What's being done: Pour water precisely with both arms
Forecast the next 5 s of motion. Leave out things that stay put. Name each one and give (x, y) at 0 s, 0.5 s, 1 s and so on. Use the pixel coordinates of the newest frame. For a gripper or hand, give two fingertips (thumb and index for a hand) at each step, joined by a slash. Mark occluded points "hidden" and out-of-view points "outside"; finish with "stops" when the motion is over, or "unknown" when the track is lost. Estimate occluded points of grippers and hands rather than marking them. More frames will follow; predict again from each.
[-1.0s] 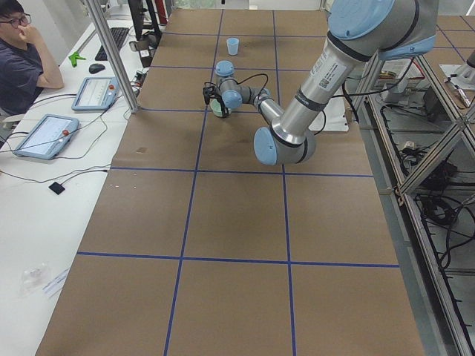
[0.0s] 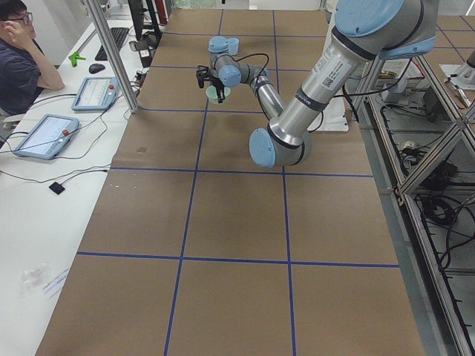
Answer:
pale green bowl: (217, 93) (211, 117) (212, 143) (216, 163) (221, 176) (226, 189) (230, 189) (234, 189) stops
human hand: (9, 31)/(7, 23) (8, 32)/(5, 26) (23, 33)/(25, 26) (34, 33)/(39, 26) (34, 33)/(36, 25) stops
robot's left gripper: (220, 104)/(220, 103) (212, 125)/(212, 125) (211, 154)/(211, 154) (220, 184)/(220, 184) (225, 199)/(225, 198) (229, 199)/(228, 199) (233, 198)/(233, 198) (235, 200)/(235, 199) (236, 201)/(236, 201) (235, 206)/(235, 198) (235, 197)/(234, 179)

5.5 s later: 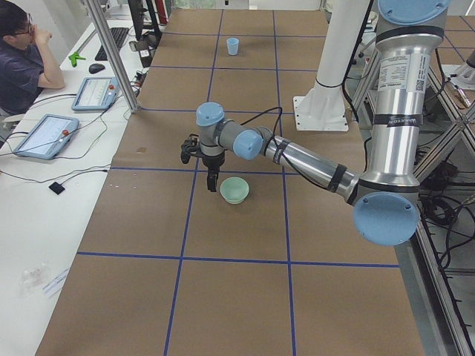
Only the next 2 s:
robot's left gripper: (214, 192)/(217, 173) (187, 239)/(196, 216) (183, 267)/(192, 241) (181, 260)/(190, 234) (181, 260)/(190, 234)
robot's right gripper: (228, 5)/outside (233, 3)/outside (238, 4)/outside stops

